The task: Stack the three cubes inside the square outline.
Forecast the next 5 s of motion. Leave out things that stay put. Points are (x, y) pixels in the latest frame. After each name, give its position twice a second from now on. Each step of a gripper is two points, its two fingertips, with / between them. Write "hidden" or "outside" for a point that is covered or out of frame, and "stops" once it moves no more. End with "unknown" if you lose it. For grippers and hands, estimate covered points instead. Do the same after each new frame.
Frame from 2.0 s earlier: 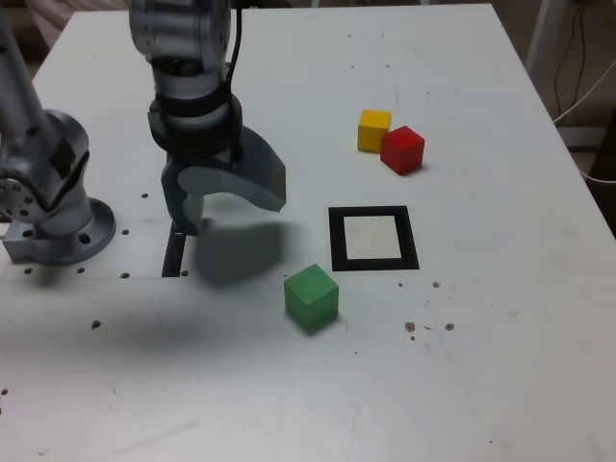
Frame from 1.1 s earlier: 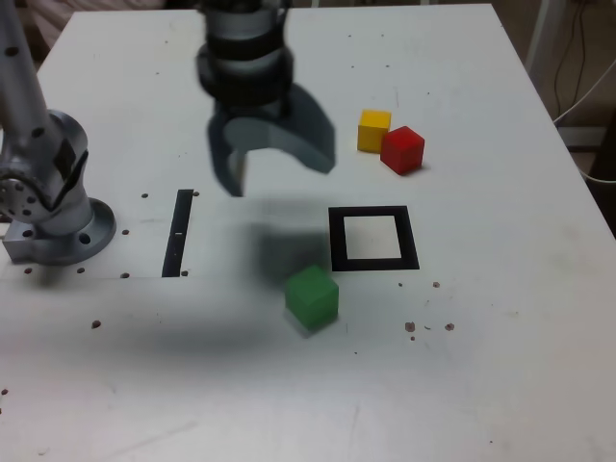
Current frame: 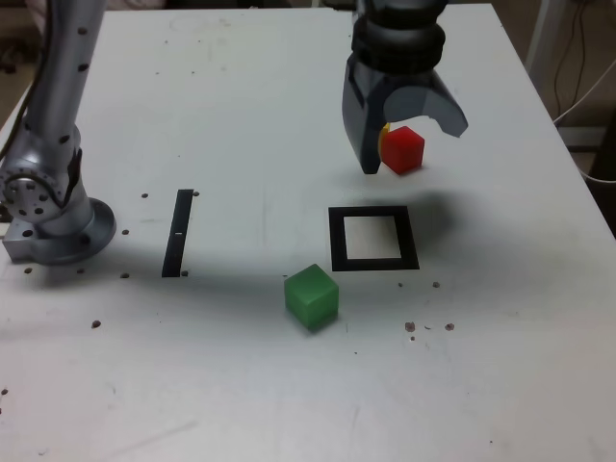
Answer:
red cube: (402, 150) (402, 150) (402, 150) (402, 150) (403, 147) (403, 142) (403, 137) (308, 164) (347, 195) (360, 218) (364, 223)
gripper: (447, 152)/(370, 160) (450, 141)/(381, 155) (447, 136)/(384, 151) (435, 150)/(384, 162) (428, 160)/(389, 170) (417, 164)/(395, 170) (413, 146)/(393, 151) (317, 175)/(292, 173) (358, 207)/(333, 206) (371, 232)/(348, 230) (377, 243)/(351, 240)

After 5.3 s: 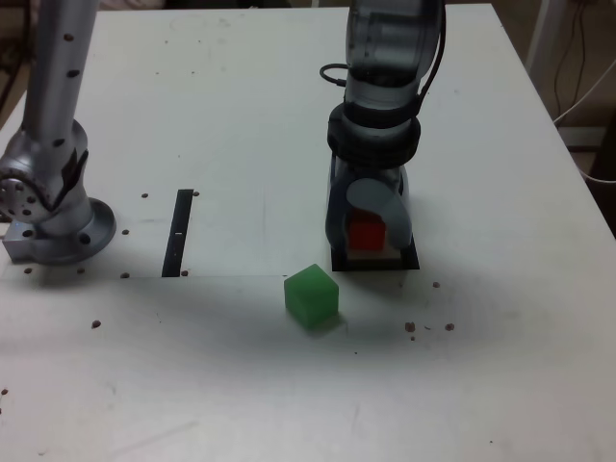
yellow cube: (373, 131) (373, 131) (373, 131) (373, 131) (373, 131) (373, 131) (373, 131) (371, 130) (364, 131) (363, 144) (363, 158)
gripper: (400, 245)/(352, 240) (418, 239)/(350, 232) (418, 209)/(335, 205) (408, 189)/(323, 182) (394, 105)/(315, 93) (399, 132)/(329, 113) (402, 144)/(343, 127) (387, 148)/(346, 136) (369, 142)/(349, 136) (363, 135)/(345, 129) (372, 136)/(350, 130)

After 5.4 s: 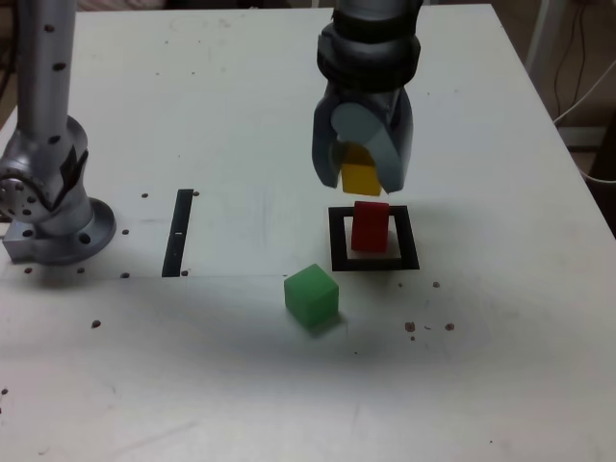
yellow cube: (363, 168) (364, 182) (366, 192) (367, 196) stops
gripper: (372, 184)/(349, 179) (372, 201)/(349, 195) (374, 207)/(351, 201) (380, 214)/(355, 207) (432, 227)/(351, 204) (423, 222)/(339, 194) (392, 199)/(299, 172) (342, 254)/(246, 240) (331, 288)/(235, 292) (357, 298)/(267, 309) (342, 310)/(273, 315)

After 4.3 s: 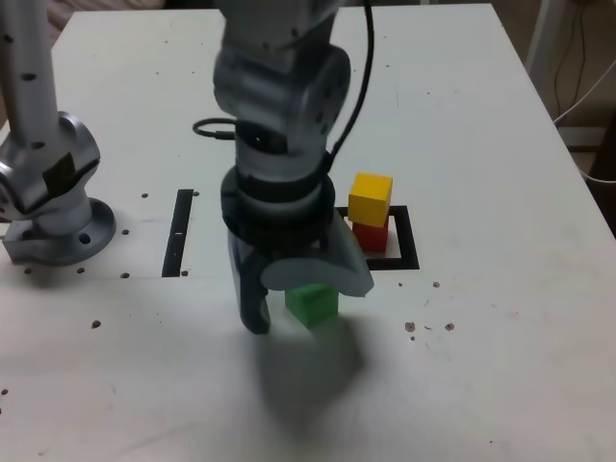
green cube: (311, 296) (311, 296) (307, 296) (300, 292) (293, 238) (291, 135) (345, 138) (357, 151) (364, 164) (371, 173) (371, 173)
gripper: (353, 297)/(261, 308) (348, 305)/(273, 313) (334, 316)/(279, 318) (309, 314)/(282, 315) (291, 283)/(267, 282) (298, 157)/(273, 154) (353, 161)/(329, 156) (363, 173)/(341, 166) (383, 191)/(345, 180) (430, 207)/(345, 182) (438, 175)/(345, 155)

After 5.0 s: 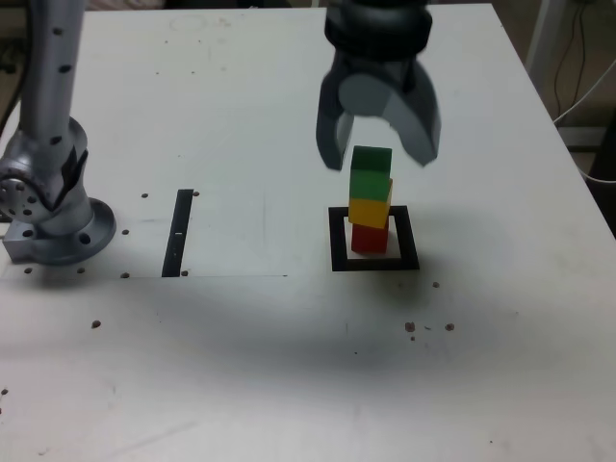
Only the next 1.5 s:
gripper: (436, 181)/(343, 160) (369, 133)/(270, 120) (279, 188)/(190, 170) (226, 224)/(141, 200)

